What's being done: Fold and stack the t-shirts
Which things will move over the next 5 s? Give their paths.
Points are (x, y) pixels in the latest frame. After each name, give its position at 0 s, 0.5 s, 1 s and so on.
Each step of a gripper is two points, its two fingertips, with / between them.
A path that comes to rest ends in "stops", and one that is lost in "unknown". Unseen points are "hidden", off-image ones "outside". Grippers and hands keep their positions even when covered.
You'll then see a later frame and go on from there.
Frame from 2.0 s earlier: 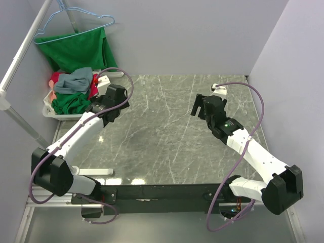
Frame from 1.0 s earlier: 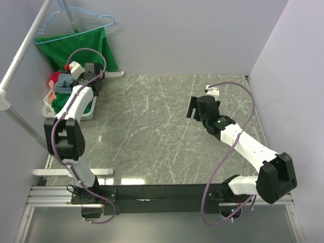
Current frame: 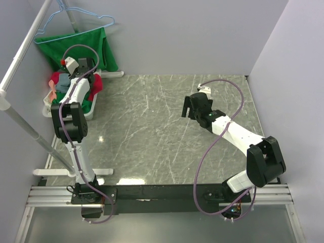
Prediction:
blue-grey t-shirt: (74, 83) (81, 79) (98, 82) (142, 108) (161, 124) (155, 131) (150, 136) (148, 137) stops
robot's left gripper: (82, 86)/(84, 84) (89, 85)/(89, 85) (124, 70)/(124, 70) (180, 83)/(180, 83) (178, 83)/(178, 83) (141, 110)/(142, 110) (130, 94)/(130, 94) (123, 113)/(123, 113) (115, 131)/(115, 131) (107, 141)/(107, 141) (107, 141)/(107, 141)
robot's right gripper: (185, 111)/(199, 113) (186, 110)/(201, 112) (208, 98)/(222, 104) (223, 98)/(237, 107) (222, 103)/(235, 112) (213, 113)/(226, 121) (207, 115)/(220, 122) (203, 115)/(216, 122) (194, 121)/(206, 126) (174, 126)/(185, 128) (164, 125)/(173, 125)

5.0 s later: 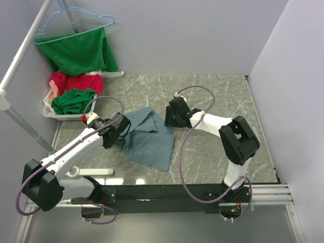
blue-grey t-shirt: (147, 139) (149, 139) (156, 128) (153, 115) (153, 108) (157, 111) (160, 121) (164, 112) stops
robot's left gripper: (107, 141)/(107, 141) (106, 141)/(106, 140) (105, 119)/(105, 119) (102, 99)/(102, 99) (84, 89)/(84, 88) (102, 81)/(102, 80) (121, 94)/(121, 94) (112, 88)/(121, 82) (105, 89)/(119, 81) (128, 116)/(139, 111) (139, 120)/(147, 117)
robot's right gripper: (165, 124)/(173, 125) (170, 128)/(170, 128) (200, 107)/(200, 107) (214, 95)/(214, 95) (227, 94)/(227, 94) (208, 93)/(208, 93) (205, 97)/(205, 97) (206, 84)/(213, 89) (212, 91)/(221, 97) (209, 106)/(219, 112) (209, 108)/(218, 114)

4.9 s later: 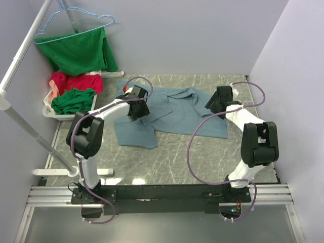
robot's left gripper: (137, 119)/(146, 115) (141, 122)/(148, 119) (145, 122)/(146, 122) (141, 120)/(141, 120) (133, 109)/(133, 109) (132, 110)/(132, 110) (131, 111)/(131, 111) (130, 112)/(130, 112) (128, 112)/(128, 112) (124, 110)/(124, 110) (107, 79)/(107, 79)
robot's right gripper: (209, 108)/(218, 114) (209, 108)/(218, 114) (209, 109)/(218, 115) (209, 109)/(218, 115) (208, 115)/(215, 120) (207, 110)/(214, 114) (208, 109)/(213, 113) (208, 109)/(212, 113) (206, 108)/(207, 109) (213, 105)/(213, 105) (237, 84)/(237, 84)

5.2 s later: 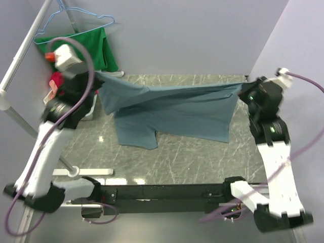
blue-grey t-shirt: (165, 109) (161, 126) (160, 131) (157, 114) (132, 104) (158, 135) (165, 140) (167, 122) stops
robot's left gripper: (96, 73)/(96, 73) (46, 77)/(46, 77) (71, 48)/(71, 48) (83, 33)/(83, 33) outside (83, 32)/(83, 32) (135, 76)/(135, 76) (120, 58)/(122, 57) (117, 64)/(131, 58) (120, 84)/(134, 77) (124, 128)/(137, 123)
robot's right gripper: (245, 84)/(245, 84) (287, 99)/(287, 99) (263, 85)/(263, 85) (252, 73)/(252, 73) (281, 95)/(281, 95) (250, 74)/(250, 74) (215, 91)/(215, 91) (221, 75)/(222, 76) (220, 71)/(229, 81) (202, 95)/(213, 102) (202, 123)/(214, 129)

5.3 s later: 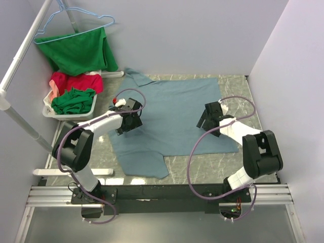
blue-grey t-shirt: (167, 122) (166, 122) (165, 128) (165, 131) stops
robot's left gripper: (123, 132)/(136, 126) (119, 141)/(133, 134) (115, 149)/(129, 141) (112, 151)/(127, 143) (119, 103)/(132, 94) (127, 87)/(136, 80) (133, 90)/(139, 85) (135, 91)/(139, 88) (137, 90)/(137, 90) (135, 88)/(135, 88) (135, 86)/(135, 86)
robot's right gripper: (201, 127)/(212, 133) (201, 133)/(213, 138) (201, 140)/(212, 146) (204, 148)/(214, 156) (204, 113)/(215, 121) (198, 103)/(208, 110) (200, 102)/(210, 108) (200, 102)/(210, 109) (202, 102)/(211, 108) (202, 101)/(211, 108) (204, 100)/(213, 107)

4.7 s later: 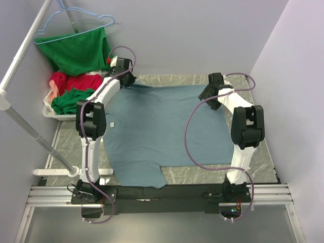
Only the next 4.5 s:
robot's left gripper: (133, 82)/(133, 82) (140, 99)/(140, 99) (138, 109)/(140, 108) (129, 102)/(136, 98) (117, 110)/(122, 106) (121, 109)/(124, 107) (124, 95)/(124, 95) (127, 92)/(127, 92) (120, 96)/(124, 94) (116, 108)/(121, 105)

